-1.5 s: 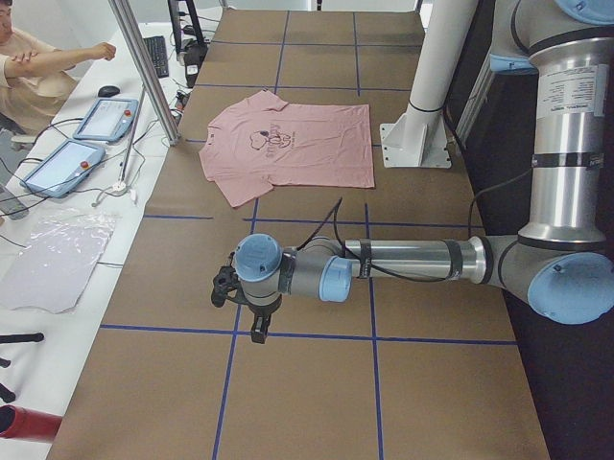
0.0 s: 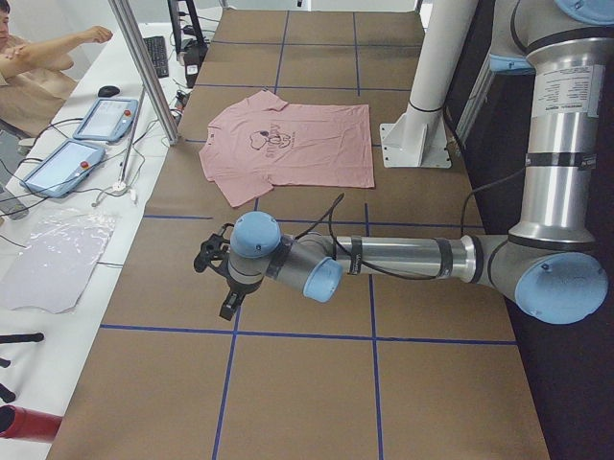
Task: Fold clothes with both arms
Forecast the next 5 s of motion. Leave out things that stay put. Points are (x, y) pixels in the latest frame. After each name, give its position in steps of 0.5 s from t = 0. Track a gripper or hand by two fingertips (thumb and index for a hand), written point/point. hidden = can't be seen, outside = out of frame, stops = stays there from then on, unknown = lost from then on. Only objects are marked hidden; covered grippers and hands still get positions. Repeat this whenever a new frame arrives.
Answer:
human hand on the left: (11, 50)/(27, 45) (14, 54)/(20, 52) (16, 58)/(13, 59) (24, 55)/(20, 58) (48, 37)/(63, 35) (29, 48)/(31, 48) (23, 56)/(17, 58) (25, 48)/(30, 46) (27, 39)/(42, 35) (28, 45)/(35, 43) (27, 58)/(20, 60)
human hand on the right: (106, 32)/(109, 37) (103, 22)/(105, 28) (99, 13)/(101, 19) (98, 11)/(100, 17) (106, 25)/(108, 31) (108, 21)/(110, 26) (108, 19)/(110, 25) (106, 19)/(108, 25) (104, 19)/(106, 25) (102, 18)/(104, 24) (99, 16)/(101, 22)
robot's left gripper: (232, 313)/(249, 283) (179, 264)/(205, 240) (174, 235)/(202, 217) (191, 227)/(216, 209) (191, 226)/(217, 208) (191, 226)/(217, 209) (192, 227)/(217, 210) (193, 228)/(218, 211) stops
robot's right gripper: (300, 10)/(299, 2) (282, 6)/outside (269, 15)/(267, 9) (259, 47)/(260, 39) (262, 75)/(265, 68) (265, 85)/(268, 78) (262, 92)/(264, 86) (263, 95)/(265, 89) (263, 94)/(264, 93) (262, 91)/(262, 91) (257, 101)/(257, 100)

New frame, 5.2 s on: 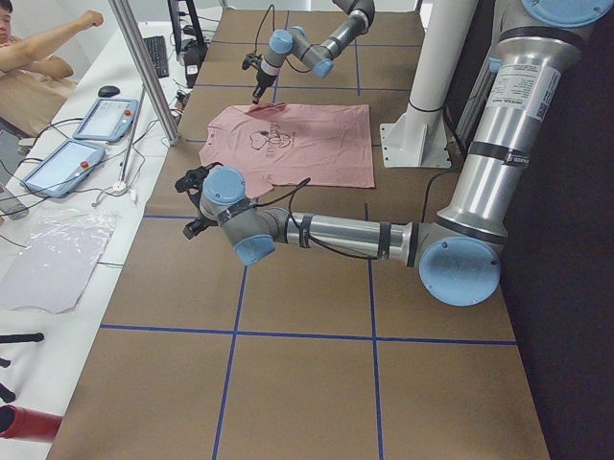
human hand on the left: (27, 61)/(15, 65) (52, 59)/(52, 62) (75, 58)/(85, 60) (79, 61)/(89, 63) (83, 65)/(94, 66) stops
human hand on the right: (98, 15)/(100, 21) (87, 41)/(91, 47) (77, 64)/(83, 70) (82, 67)/(90, 72) (87, 69)/(97, 73) (88, 70)/(98, 74) (87, 70)/(97, 73) (86, 70)/(95, 73) (85, 69)/(95, 73) (84, 68)/(94, 73) (79, 67)/(89, 72)
robot's left gripper: (196, 232)/(221, 215) (196, 233)/(221, 215) (200, 229)/(223, 210) (218, 215)/(228, 201) (233, 203)/(237, 191) (233, 207)/(236, 196) (230, 208)/(233, 198) (232, 204)/(232, 204) (232, 186)/(232, 185) (239, 159)/(239, 159) (241, 157)/(241, 157)
robot's right gripper: (255, 105)/(256, 104) (253, 111)/(255, 107) (249, 102)/(254, 90) (263, 69)/(264, 59) (274, 60)/(273, 51) stops

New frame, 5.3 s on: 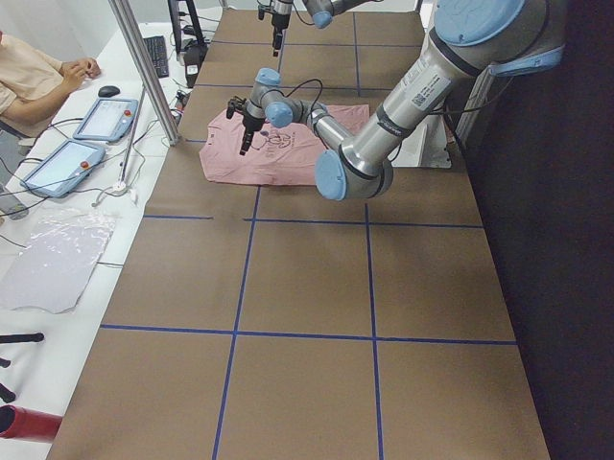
human hand on the left: (86, 66)/(98, 70) (79, 50)/(90, 50) (72, 34)/(82, 30) (56, 27)/(61, 20) (28, 35)/(22, 27) (47, 28)/(52, 18) (51, 32)/(52, 22) (56, 33)/(60, 24) (62, 33)/(70, 25) (60, 34)/(70, 26) (42, 36)/(49, 27)
human hand on the right: (77, 67)/(86, 71) (89, 48)/(98, 54) (102, 30)/(110, 37) (111, 16)/(118, 24) (111, 14)/(117, 23) (113, 18)/(119, 27) (115, 24)/(122, 32) (116, 25)/(123, 33) (116, 24)/(123, 33) (116, 23)/(122, 31) (114, 19)/(120, 27)
robot's left gripper: (242, 155)/(244, 149) (258, 149)/(264, 133) (289, 150)/(294, 131) (326, 164)/(329, 144) (357, 179)/(356, 165) (363, 188)/(361, 175) (367, 191)/(365, 180) (369, 190)/(368, 181) (371, 187)/(370, 183) stops
robot's right gripper: (275, 59)/(274, 50) (282, 63)/(283, 56) (317, 77)/(319, 69) (344, 92)/(347, 84) (350, 95)/(353, 86) stops

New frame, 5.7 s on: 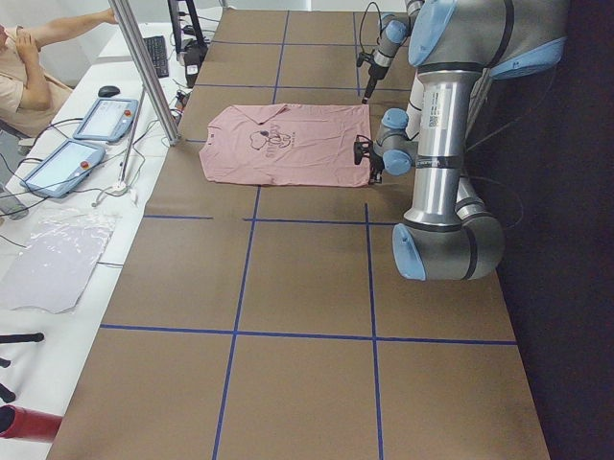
pink printed T-shirt: (287, 145) (287, 145) (287, 145) (287, 145) (287, 145) (288, 145) (294, 144) (300, 144) (305, 144) (301, 148) (297, 151)
human hand on the left: (17, 39)/(20, 29) (22, 44)/(27, 33) (27, 49)/(33, 37) (25, 48)/(31, 37) (23, 47)/(29, 37) (22, 46)/(27, 37) (26, 50)/(32, 41) (30, 53)/(36, 45) (33, 54)/(38, 47) (25, 45)/(28, 35) (22, 41)/(25, 29)
human hand on the right: (112, 13)/(118, 21) (109, 8)/(115, 16) (106, 3)/(113, 10) (106, 2)/(113, 9) (106, 2)/(113, 8) (106, 1)/(112, 7) outside outside outside (105, 0)/(110, 3) (105, 0)/(110, 3)
robot's left gripper: (370, 183)/(370, 183) (370, 184)/(370, 184) (370, 184)/(370, 184) (370, 184)/(370, 184) (370, 183)/(370, 183) (370, 183)/(370, 183) (370, 182)/(370, 182) (372, 161)/(372, 161) (389, 120)/(389, 119) (372, 120)/(372, 120) (329, 136)/(329, 135)
robot's right gripper: (363, 104)/(366, 95) (367, 108)/(370, 100) (368, 108)/(370, 103) (368, 109)/(370, 104) (367, 109)/(369, 104) (367, 108)/(368, 106) (367, 107)/(367, 107) (366, 97)/(366, 97) (376, 70)/(376, 70) (368, 65)/(368, 65) (331, 83)/(331, 83)

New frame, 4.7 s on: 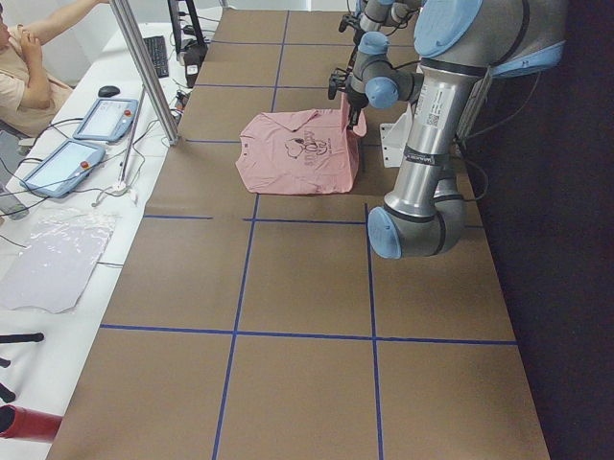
pink printed T-shirt: (299, 150) (294, 152) (289, 153) (286, 153) (284, 154) (283, 154) (283, 154) (283, 155) (282, 155) (282, 155) (274, 159)
human hand on the left: (21, 40)/(23, 29) (24, 41)/(26, 29) (26, 42)/(29, 30) (28, 43)/(32, 31) (30, 45)/(34, 32) (32, 46)/(36, 33) (33, 46)/(39, 34) (38, 49)/(47, 41) (45, 54)/(56, 49) (51, 58)/(64, 57) (58, 63)/(71, 61)
human hand on the right: (105, 0)/(110, 3) (105, 0)/(110, 3) (105, 0)/(110, 4) (104, 0)/(110, 4) (104, 0)/(110, 3) (104, 0)/(109, 3) (104, 0)/(109, 3) (95, 9)/(101, 13) (83, 21)/(89, 25) (72, 33)/(77, 38) (72, 45)/(78, 48)
robot's left gripper: (352, 128)/(352, 128) (310, 139)/(310, 139) (281, 148)/(281, 148) (249, 176)/(249, 176) (234, 189)/(239, 182) (249, 188)/(261, 172) (289, 192)/(296, 173) (312, 193)/(316, 176) (318, 193)/(321, 183) (320, 189)/(320, 188) (298, 198)/(298, 198)
robot's right gripper: (350, 72)/(350, 72) (316, 86)/(316, 86) (294, 85)/(294, 85) (271, 101)/(271, 101) (259, 110)/(264, 104) (265, 102)/(271, 91) (269, 96)/(275, 86) stops

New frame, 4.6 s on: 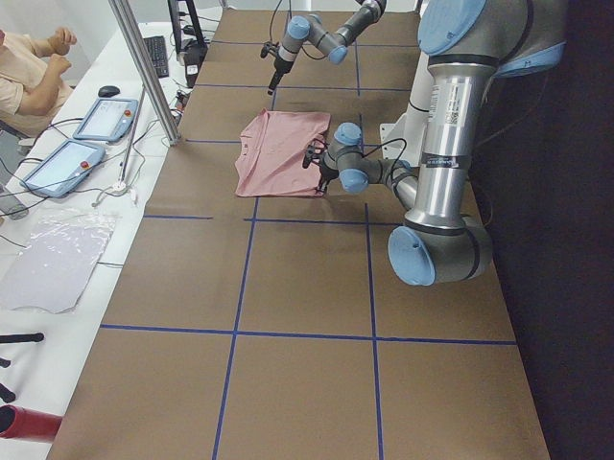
pink printed T-shirt: (282, 155) (272, 161) (262, 166) (253, 170) (246, 173) stops
human hand on the left: (53, 59)/(66, 58) (59, 64)/(73, 62) (66, 69)/(80, 65) (71, 71)/(85, 66) (73, 70)/(86, 64) (73, 69)/(86, 63) (72, 70)/(84, 63) (70, 71)/(82, 64) (70, 71)/(82, 64) (71, 71)/(83, 64) (73, 71)/(86, 65)
human hand on the right: (69, 35)/(75, 41) (73, 47)/(79, 50) (76, 59)/(84, 59) (79, 67)/(88, 64) (80, 64)/(90, 61) (80, 63)/(90, 59) (78, 63)/(86, 59) (76, 64)/(83, 59) (76, 64)/(83, 59) (76, 65)/(84, 60) (78, 65)/(88, 62)
robot's left gripper: (319, 190)/(319, 190) (288, 201)/(288, 200) (237, 202)/(237, 201) (196, 210)/(196, 209) (186, 206)/(194, 198) (185, 204)/(201, 190) stops
robot's right gripper: (270, 96)/(276, 86) (271, 97)/(277, 87) (272, 99)/(278, 88) (272, 100)/(278, 89) (272, 105)/(278, 95) (268, 128)/(275, 120) (268, 139)/(273, 133) (271, 141)/(274, 135) stops

